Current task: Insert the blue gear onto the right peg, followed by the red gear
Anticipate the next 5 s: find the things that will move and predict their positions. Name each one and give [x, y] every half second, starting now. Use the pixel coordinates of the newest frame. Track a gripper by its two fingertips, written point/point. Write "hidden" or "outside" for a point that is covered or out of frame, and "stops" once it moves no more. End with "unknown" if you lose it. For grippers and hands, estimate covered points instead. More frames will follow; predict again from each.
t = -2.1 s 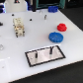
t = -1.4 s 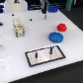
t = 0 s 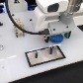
blue gear: [56, 37] [57, 37] [58, 37] [63, 34] [69, 34] [72, 37] [68, 46] [63, 47] [59, 48] [56, 48] [56, 45]
robot gripper with green pads: [48, 41]/[67, 38] [50, 41]/[66, 38] [52, 40]/[65, 37] [56, 38]/[70, 35] [62, 38]/[78, 35] [64, 41]/[81, 38] [60, 51]/[77, 47] [55, 52]/[72, 49] [51, 53]/[68, 49] [47, 53]/[64, 49] [47, 50]/[64, 46]

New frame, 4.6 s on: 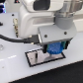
blue gear: [55, 48] [56, 45] [56, 44] [55, 47] [55, 47] [54, 47] [53, 48] [54, 48] [54, 47] [53, 51] [52, 53]
robot gripper with green pads: [47, 53]/[64, 49] [47, 49]/[65, 46] [48, 49]/[65, 45] [47, 52]/[64, 48] [47, 51]/[64, 48] [46, 51]/[63, 48] [45, 52]/[62, 48] [46, 52]/[62, 48] [46, 51]/[63, 48] [45, 55]/[61, 52] [44, 58]/[62, 54]

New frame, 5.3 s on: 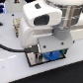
red gear: hidden hidden [62, 27] [62, 27] [62, 27] [62, 27] [62, 27] [62, 27] [64, 27] [68, 22] [70, 20]
robot gripper with green pads: [42, 58]/[63, 54] [42, 49]/[65, 45] [43, 32]/[66, 28] [52, 23]/[70, 20] [59, 22]/[75, 20] [58, 27]/[75, 24] [57, 30]/[73, 27] [56, 31]/[71, 28] [59, 30]/[69, 28] [64, 25]/[73, 23] [65, 23]/[75, 21]

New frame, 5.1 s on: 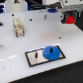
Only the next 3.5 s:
red gear: [70, 20] [70, 21] [68, 30] [63, 38] [55, 45] [53, 46] [53, 48] [52, 50]
robot gripper with green pads: [65, 23]/[75, 21] [64, 25]/[75, 23] [62, 34]/[73, 32] [57, 43]/[69, 40] [49, 49]/[61, 46] [47, 50]/[60, 48] [47, 52]/[59, 50] [43, 54]/[62, 50]

